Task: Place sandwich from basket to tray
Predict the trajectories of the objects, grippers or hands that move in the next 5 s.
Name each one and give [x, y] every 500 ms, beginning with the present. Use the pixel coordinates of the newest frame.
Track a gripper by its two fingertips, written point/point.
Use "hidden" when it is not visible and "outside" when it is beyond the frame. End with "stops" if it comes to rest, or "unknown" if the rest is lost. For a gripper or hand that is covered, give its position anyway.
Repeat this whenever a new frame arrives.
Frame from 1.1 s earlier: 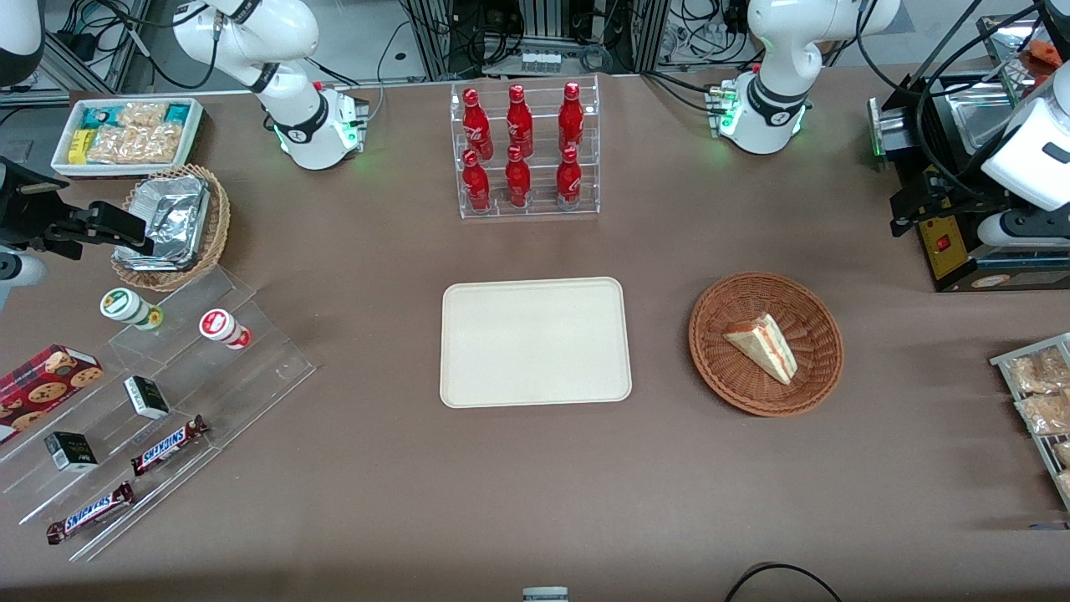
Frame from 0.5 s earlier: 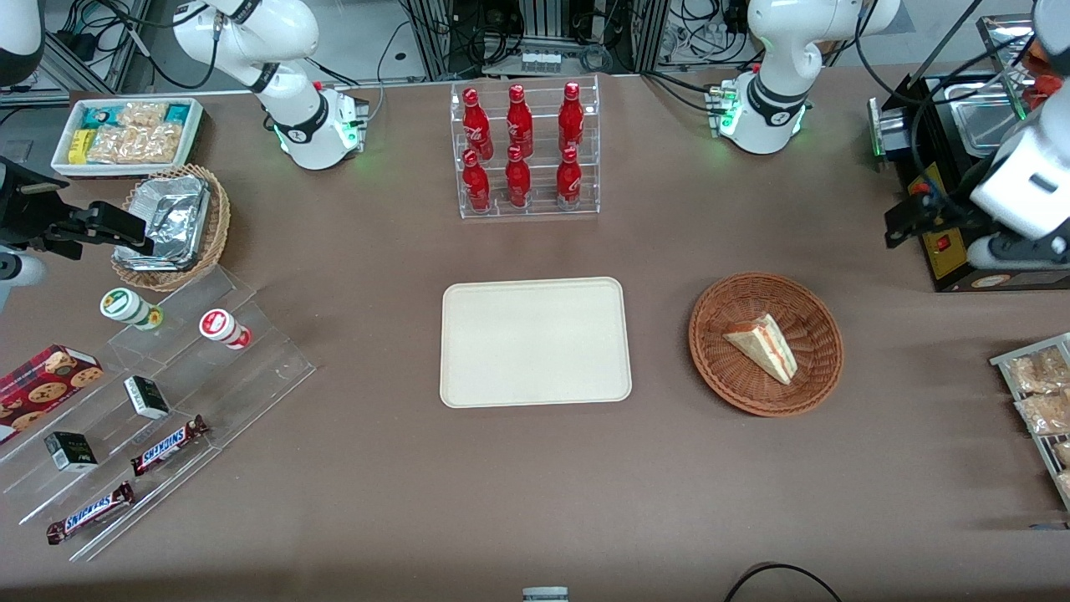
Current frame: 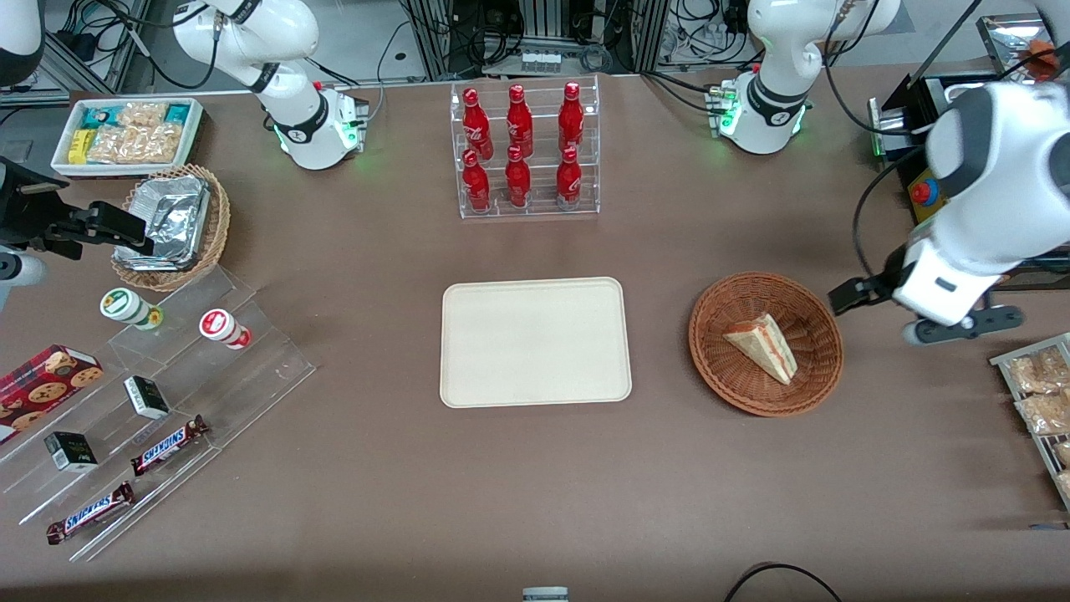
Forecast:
triangular sandwich: [764, 346] [764, 346] [764, 346] [764, 346] [765, 350] [754, 347] [660, 344] [568, 341] [535, 338] [532, 334] [525, 334]
gripper: [838, 309]/[894, 298] [774, 331]/[813, 307] [751, 339]/[783, 312] [743, 343]/[774, 316] [754, 339]/[765, 329] [754, 326]/[760, 322] [647, 310]/[655, 307] [561, 310]/[568, 309] [531, 308]/[538, 307] [529, 305]/[536, 305] [511, 311]/[534, 311]

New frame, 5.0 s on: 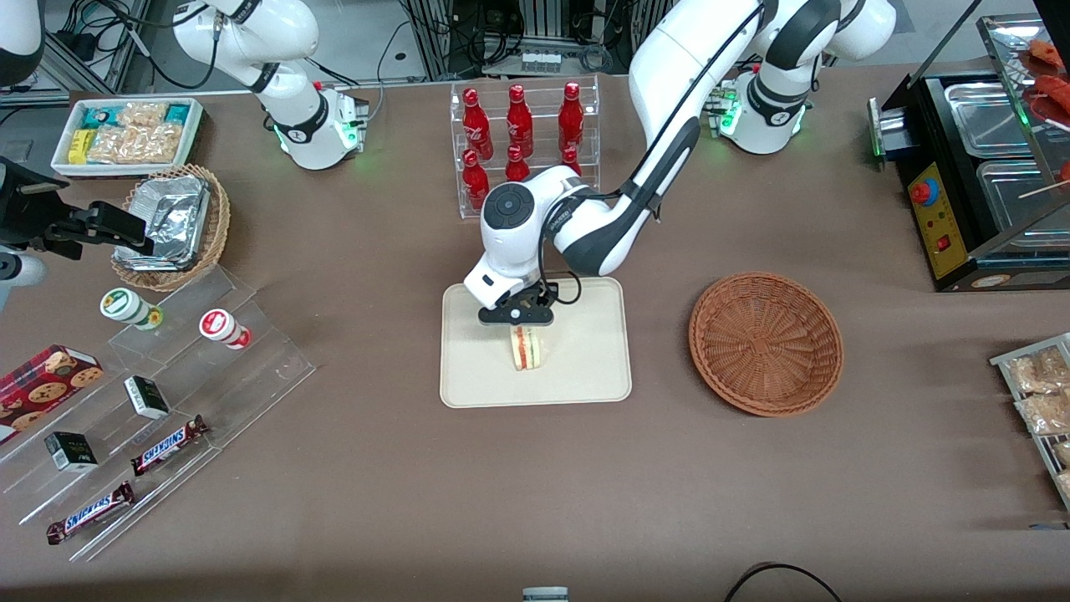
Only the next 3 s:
gripper: [511, 311]/[534, 311] [514, 291]/[561, 287] [592, 308]/[645, 294] [733, 317]/[791, 300] [854, 281]/[922, 270] [898, 229]/[970, 226] [920, 232]/[993, 230]

